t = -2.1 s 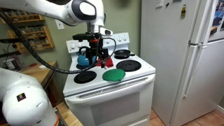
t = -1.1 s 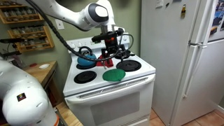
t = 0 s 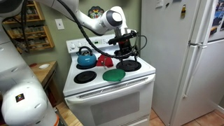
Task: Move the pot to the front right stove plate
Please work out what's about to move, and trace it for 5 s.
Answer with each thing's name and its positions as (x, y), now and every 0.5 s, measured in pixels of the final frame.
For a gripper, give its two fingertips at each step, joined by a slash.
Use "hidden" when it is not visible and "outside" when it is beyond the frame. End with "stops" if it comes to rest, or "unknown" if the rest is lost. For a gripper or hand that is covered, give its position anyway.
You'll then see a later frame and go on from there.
gripper: (136, 62)/(124, 65) (136, 62)/(124, 65) (131, 61)/(120, 64) (131, 61)/(122, 64) (131, 57)/(123, 61) (130, 55)/(123, 59) (131, 53)/(123, 57) (132, 52)/(124, 56) (136, 52)/(128, 56) (134, 55)/(128, 58) (133, 55)/(128, 57)

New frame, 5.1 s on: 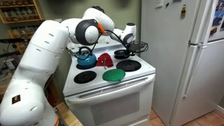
black frying pan: (123, 54) (123, 53) (123, 54) (123, 55) (123, 56) (124, 57) (125, 58) (126, 59) (127, 60) (128, 61) (130, 61)
gripper: (132, 56)/(128, 57) (131, 57)/(129, 57) (130, 57)/(128, 58) (132, 58)/(130, 58) (132, 60)/(130, 61) (133, 61)/(131, 62) (136, 62)/(133, 63) (138, 64)/(135, 65) (140, 64)/(138, 65) (142, 65)/(140, 66) (144, 66)/(143, 67)

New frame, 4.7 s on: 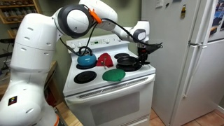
gripper: (143, 66)/(141, 67) (145, 66)/(143, 67) (145, 66)/(142, 68) (146, 58)/(139, 62) (148, 52)/(138, 55) (148, 52)/(138, 54) (146, 57)/(134, 56) (144, 62)/(132, 59) (137, 66)/(125, 61) (132, 75)/(121, 66) (125, 84)/(117, 76)

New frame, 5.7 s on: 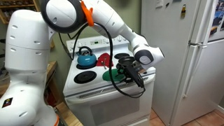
round green pot holder: (114, 75) (113, 74) (112, 70) (111, 65) (111, 63) (113, 60) (116, 57) (120, 55) (124, 57) (126, 59) (127, 60)
gripper: (120, 82)/(116, 77) (118, 79)/(117, 79) (115, 70)/(114, 69) (112, 60)/(112, 59) (112, 59)/(112, 59) (112, 56)/(111, 56) (116, 56)/(115, 55) (120, 54)/(120, 53) (125, 55)/(125, 54) (127, 57)/(126, 57) (127, 58)/(126, 57)

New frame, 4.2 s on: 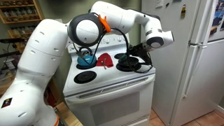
gripper: (126, 55)/(126, 55) (126, 57)/(126, 56) (128, 59)/(127, 58) (130, 63)/(127, 59) (134, 62)/(126, 57) (135, 61)/(126, 58) (134, 58)/(125, 56) (136, 57)/(126, 56) (137, 57)/(128, 57) (135, 63)/(126, 63) (134, 64)/(125, 63)

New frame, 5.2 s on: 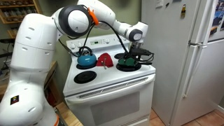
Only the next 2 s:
gripper: (134, 64)/(125, 63) (133, 64)/(124, 63) (133, 64)/(124, 63) (133, 54)/(124, 55) (132, 40)/(123, 42)

